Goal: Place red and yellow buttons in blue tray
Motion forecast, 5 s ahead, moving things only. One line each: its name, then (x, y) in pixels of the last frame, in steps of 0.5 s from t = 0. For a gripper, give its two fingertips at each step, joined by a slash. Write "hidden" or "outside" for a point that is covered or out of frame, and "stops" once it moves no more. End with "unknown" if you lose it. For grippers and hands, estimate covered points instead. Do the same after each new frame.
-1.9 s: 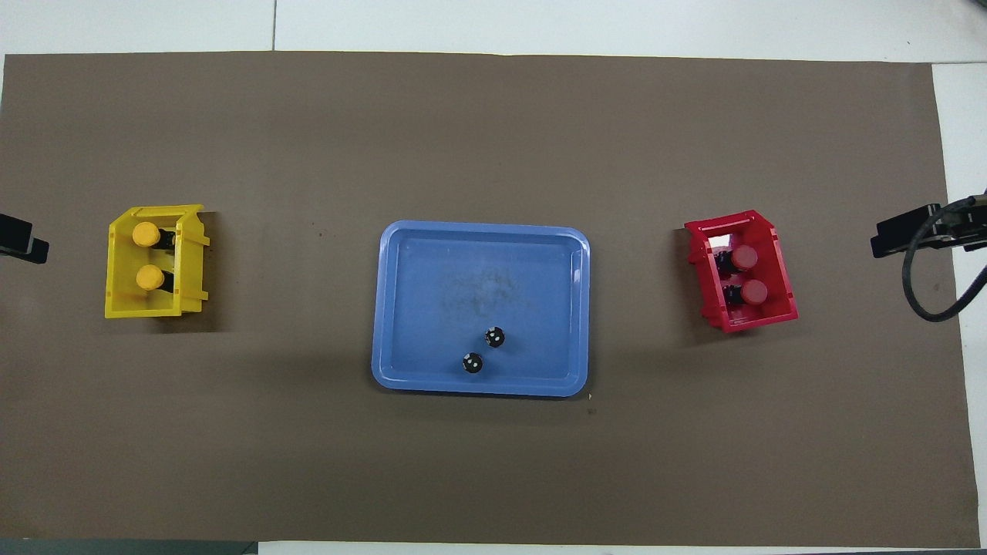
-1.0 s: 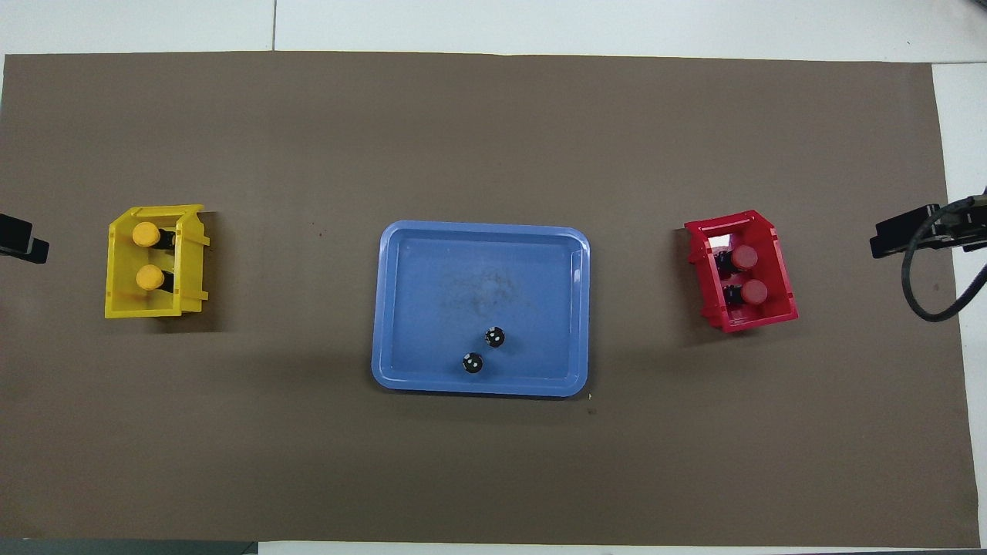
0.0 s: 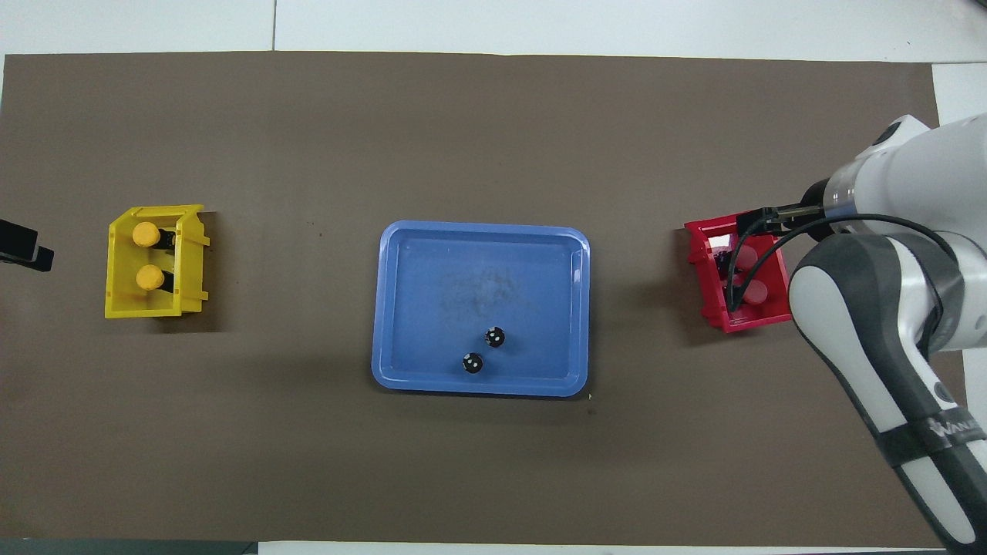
red button: (739, 259) (739, 259) (739, 259) (739, 259) (742, 256) (679, 232) hidden hidden hidden hidden (506, 285)
yellow button: (151, 236) (151, 236) (151, 236) (151, 236) (151, 236) (151, 236) (151, 236) (143, 231) (197, 233) (307, 242) (416, 251)
robot's left gripper: (40, 260)/outside (47, 272)/outside (64, 267)/outside (91, 269)/(20, 273) (126, 247)/(79, 249) (150, 229)/(109, 231) (161, 234)/(125, 235) (155, 234)/(131, 235) (71, 207)/(37, 206) (219, 214)/(184, 217) (420, 241)/(393, 247)
robot's right gripper: (810, 222)/(746, 228) (769, 235)/(734, 239) (764, 242)/(729, 245) (757, 245)/(724, 250) (751, 249)/(727, 253) (721, 206)/(693, 208) (548, 252)/(522, 250) (521, 274)/(496, 273) (542, 262)/(494, 259) (706, 231)/(649, 233) (776, 252)/(724, 261)

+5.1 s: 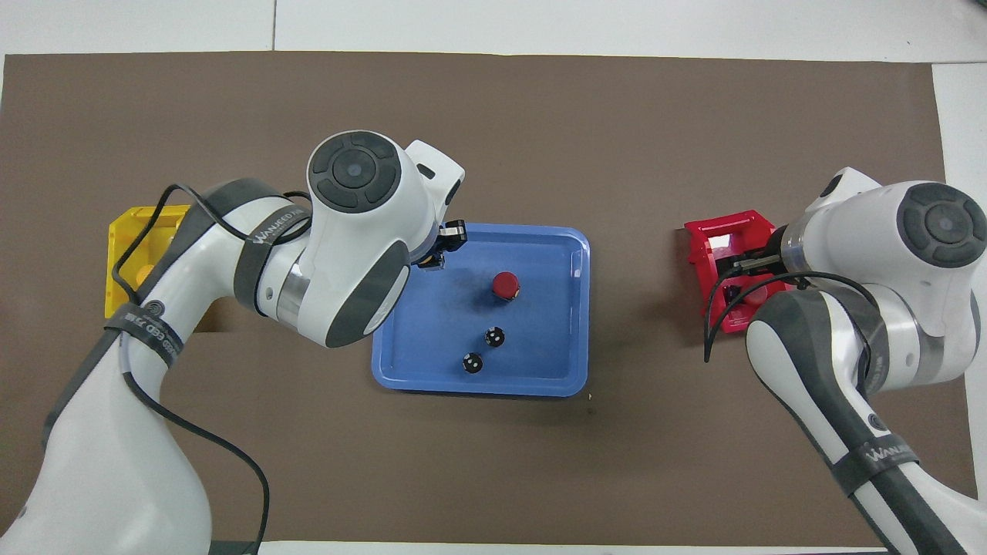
red button: (748, 293) (748, 293) (748, 293) (748, 293) (748, 293) hidden hidden hidden (547, 282) stops
yellow button: (430, 257) hidden (449, 282) stops
yellow button: hidden (154, 279) (154, 279) hidden (154, 279) (154, 279) (154, 279) (155, 273) (198, 250) (324, 268) hidden
robot's left gripper: (431, 248)/(405, 253) (453, 279)/(428, 283) (449, 263)/(399, 275) (211, 215)/(150, 226) (109, 250)/(60, 256) (146, 275)/(112, 277) (164, 276)/(131, 278) (146, 268)/(122, 269) (217, 246)/(191, 248) (377, 269)/(353, 273) (405, 270)/(383, 274)
robot's right gripper: (777, 255)/(727, 265) (776, 271)/(732, 279) (777, 282)/(736, 290) (772, 290)/(736, 297) (773, 283)/(747, 288) (704, 238)/(675, 241) (587, 265)/(561, 265) (564, 285)/(539, 285) (623, 264)/(567, 260) (846, 247)/(767, 238) (923, 255)/(839, 248)

